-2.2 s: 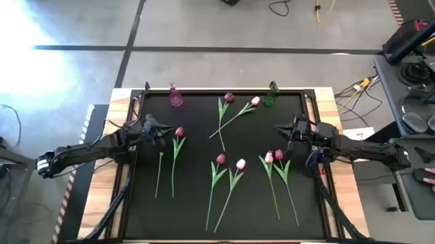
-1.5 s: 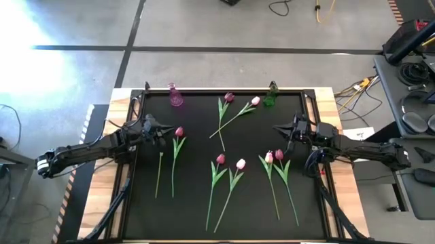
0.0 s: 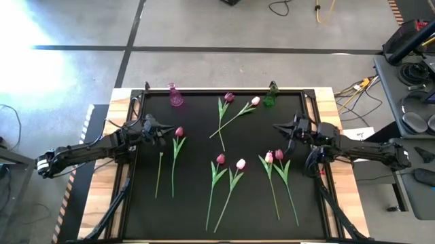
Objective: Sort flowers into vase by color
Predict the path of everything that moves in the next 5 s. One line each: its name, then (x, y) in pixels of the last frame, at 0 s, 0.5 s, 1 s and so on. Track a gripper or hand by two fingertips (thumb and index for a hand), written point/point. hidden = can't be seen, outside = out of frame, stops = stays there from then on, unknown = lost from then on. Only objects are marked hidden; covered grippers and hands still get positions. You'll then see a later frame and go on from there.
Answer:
dark red tulip: (286, 183) (286, 183) (286, 183) (286, 183) (286, 183) (286, 183) (286, 183) (287, 183) (271, 152) (269, 94) (280, 60)
robot's right gripper: (272, 126)/(272, 126) (282, 114)/(282, 114) (269, 126)/(269, 126) (277, 152)/(277, 152) (284, 163)/(288, 161) (283, 171)/(292, 167) (280, 175)/(289, 172) (284, 174)/(285, 174) (268, 158)/(268, 157) (263, 84)/(264, 84) (281, 52)/(281, 52)

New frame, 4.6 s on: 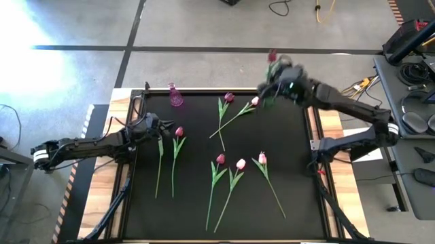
dark red tulip: (270, 79) (282, 55) (280, 62) (279, 70) (278, 76) (279, 77) (280, 77) (280, 77) (278, 74) (272, 66) (265, 59)
robot's left gripper: (175, 123)/(176, 123) (175, 122)/(176, 123) (175, 122)/(176, 123) (175, 123)/(176, 124) (177, 120)/(177, 121) (183, 118)/(184, 119) (184, 117)/(185, 118) (184, 118)/(185, 119) (184, 118)/(185, 119) (184, 119)/(184, 120) (187, 113)/(188, 114)
robot's right gripper: (269, 71)/(269, 71) (281, 52)/(281, 52) (280, 59)/(280, 59) (278, 70)/(279, 70) (276, 71)/(283, 68) (281, 74)/(287, 71) (285, 64)/(285, 64) (285, 82)/(291, 80) (283, 77)/(295, 75) (278, 68)/(284, 67) (278, 44)/(278, 44)

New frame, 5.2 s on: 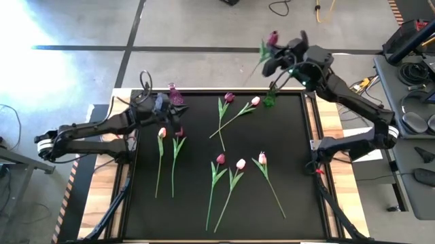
dark red tulip: (262, 56) (215, 89) (199, 90) (197, 92) (183, 82) (173, 70) (164, 59) (162, 59) (166, 67) (169, 75) (171, 81)
hand on the left: outside outside outside outside outside outside (135, 235)/(133, 227) (138, 235)/(135, 227) (142, 235)/(139, 228) stops
robot's left gripper: (189, 106)/(190, 106) (197, 97)/(197, 99) (204, 94)/(204, 101) (202, 96)/(202, 96) (189, 84)/(189, 84) (165, 60)/(165, 60) (165, 53)/(165, 53) (168, 58)/(168, 58) (173, 64)/(173, 64) (172, 74)/(173, 75) (167, 75)/(172, 78)
robot's right gripper: (264, 46)/(264, 46) (214, 78)/(214, 78) (199, 76)/(199, 76) (197, 79)/(197, 79) (200, 79)/(205, 70) (209, 73)/(209, 72) (209, 73)/(209, 73) (209, 73)/(209, 73) (210, 75)/(210, 75) stops

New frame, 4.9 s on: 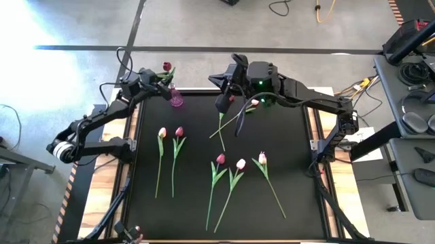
light pink tulip: (237, 116) (237, 116) (237, 116) (237, 116) (237, 116) (237, 116) (247, 94) (275, 53) (281, 45) (279, 51) (276, 62)
hand on the right: outside outside outside outside outside outside outside outside (322, 230)/(326, 224) (317, 228)/(320, 222) (309, 228)/(313, 223)
robot's left gripper: (169, 74)/(173, 77) (158, 80)/(163, 85) (147, 96)/(152, 100) (154, 114)/(154, 116) (153, 116)/(153, 116) stops
robot's right gripper: (210, 78)/(210, 77) (217, 76)/(217, 75) (243, 98)/(243, 98) (247, 107)/(248, 107) (245, 106)/(250, 109) (244, 108)/(247, 110) (244, 93)/(244, 93) (274, 48)/(274, 48) (282, 38)/(282, 38) (280, 42)/(280, 42) (277, 53)/(277, 53)

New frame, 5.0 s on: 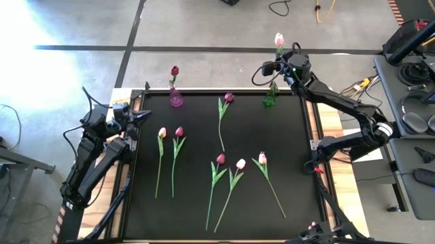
light pink tulip: (276, 62) (275, 70) (277, 73) (272, 73) stops
dark red tulip: (176, 157) (176, 157) (176, 157) (176, 157) (176, 157) (176, 157) (176, 157) (176, 156) (176, 155) (173, 155) (174, 129)
robot's left gripper: (152, 113)/(152, 113) (152, 113)/(152, 113) (151, 112)/(151, 112) (151, 112)/(151, 112) (156, 116)/(156, 116) (162, 117)/(162, 117) (170, 132)/(170, 132) (169, 144)/(171, 145) (171, 143)/(177, 145) (180, 143)/(181, 143) (183, 117)/(184, 117)
robot's right gripper: (277, 53)/(277, 53) (278, 62)/(278, 62) (276, 66)/(281, 65) (284, 60)/(292, 58) (285, 68)/(285, 68) (282, 70)/(282, 70) stops

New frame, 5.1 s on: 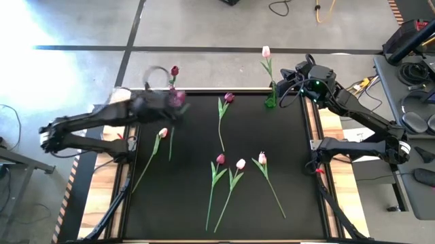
dark red tulip: (175, 122) (169, 93) (163, 63) (164, 53) (167, 60) (168, 72) (167, 79) (165, 82) (165, 75) (161, 75) (161, 75)
hand on the left: outside outside (127, 233)/(124, 226) (132, 229)/(130, 222) (138, 229)/(136, 222) (141, 236)/(137, 230) (137, 239)/(131, 232) outside outside outside outside
robot's left gripper: (178, 106)/(178, 106) (149, 66)/(149, 66) (155, 46)/(155, 46) (165, 42)/(165, 42) (166, 49)/(166, 49) (165, 64)/(165, 64) (163, 71)/(165, 72) (155, 76)/(161, 79) (153, 94)/(157, 98) (150, 104)/(151, 105) (151, 105)/(151, 105)
robot's right gripper: (281, 70)/(281, 70) (281, 70)/(281, 70) (280, 70)/(280, 70) (279, 70)/(279, 70) (279, 70)/(279, 70) (279, 70)/(279, 70) (279, 70)/(279, 70) (277, 70)/(277, 70) (264, 94)/(264, 94) (247, 146)/(248, 146) (232, 177)/(239, 178)

